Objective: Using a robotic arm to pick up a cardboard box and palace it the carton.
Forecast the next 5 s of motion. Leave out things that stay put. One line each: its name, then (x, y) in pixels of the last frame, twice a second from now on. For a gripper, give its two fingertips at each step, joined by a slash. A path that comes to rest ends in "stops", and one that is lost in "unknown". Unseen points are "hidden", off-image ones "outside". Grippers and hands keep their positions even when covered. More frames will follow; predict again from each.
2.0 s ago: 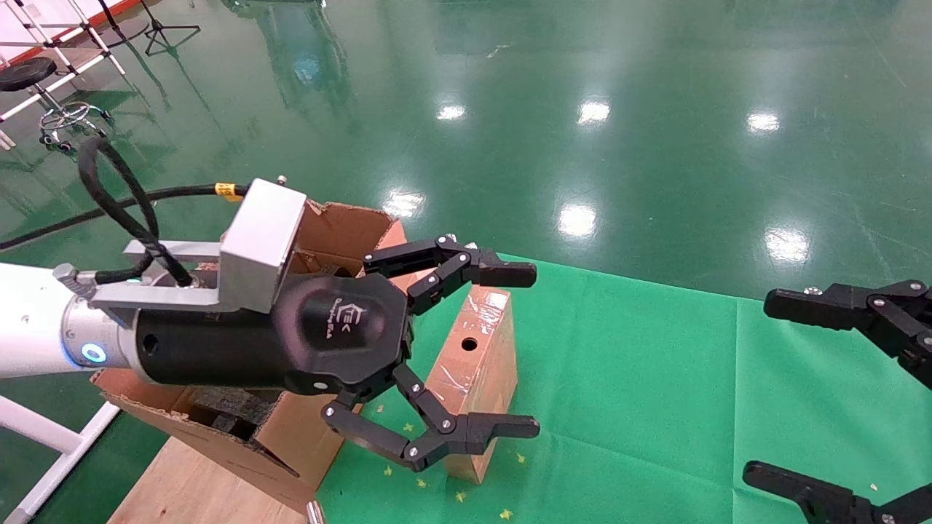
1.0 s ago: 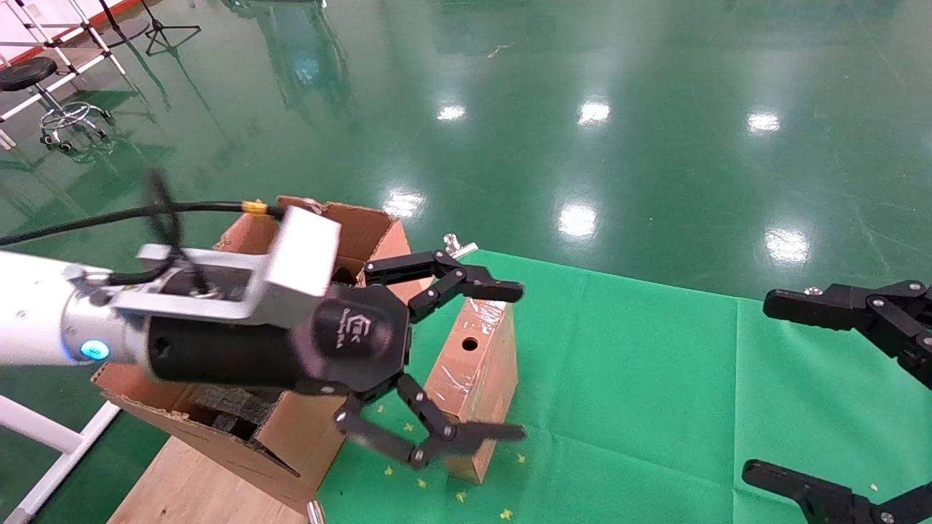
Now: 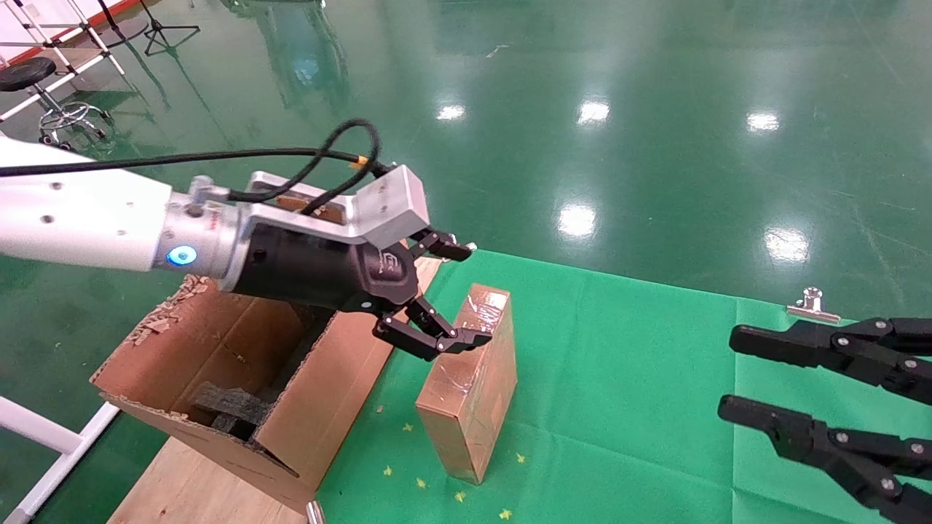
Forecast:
small brown cardboard box: (469, 383) (469, 383) (469, 383) (465, 383) (462, 379) (457, 358) (440, 295) (352, 238) (254, 270) (216, 298) (227, 322)
robot's left gripper: (489, 340)/(478, 270) (489, 331)/(461, 282) (494, 360)/(465, 312) (492, 378)/(466, 326) (491, 377)/(466, 327) (489, 367)/(470, 328) (457, 254)/(446, 236) (309, 129)/(297, 117) (239, 213)/(227, 202) (226, 255)/(214, 247) (244, 291)/(234, 285)
robot's right gripper: (872, 467)/(879, 381) (863, 431)/(865, 406) (863, 422)/(863, 414) (863, 422)/(863, 414) (863, 428)/(865, 409) (869, 458)/(875, 386) (893, 503)/(901, 362) outside/(917, 353) stops

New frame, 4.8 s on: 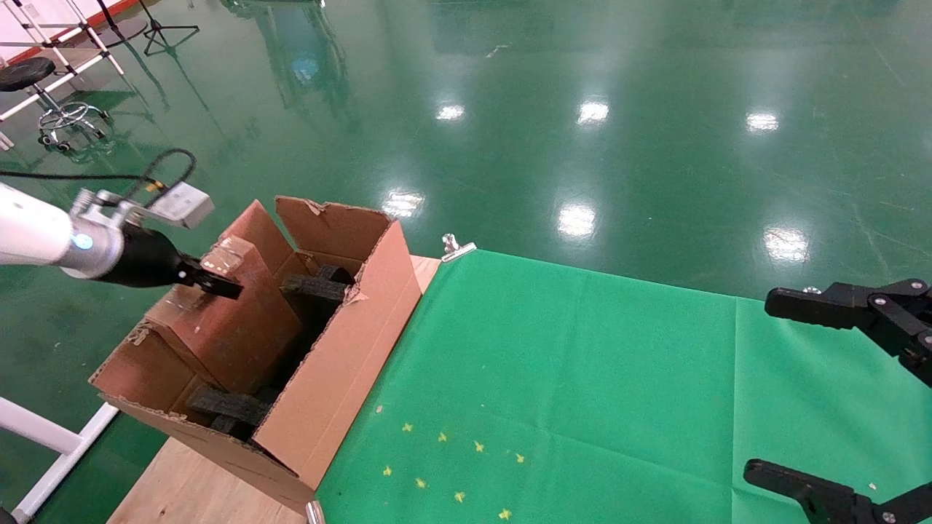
small brown cardboard box: (223, 316) (233, 332) (250, 344) (266, 357) (280, 367) (280, 367) (280, 367) (280, 367) (280, 367) hidden hidden
robot's left gripper: (237, 278)/(226, 271) (250, 301)/(240, 295) (252, 305)/(239, 297) (262, 291)/(237, 275) (286, 235)/(253, 211) (293, 232)/(260, 204) (347, 224)/(316, 192) (412, 230)/(387, 188) (475, 270)/(457, 207) (525, 380)/(520, 268) (532, 436)/(535, 299)

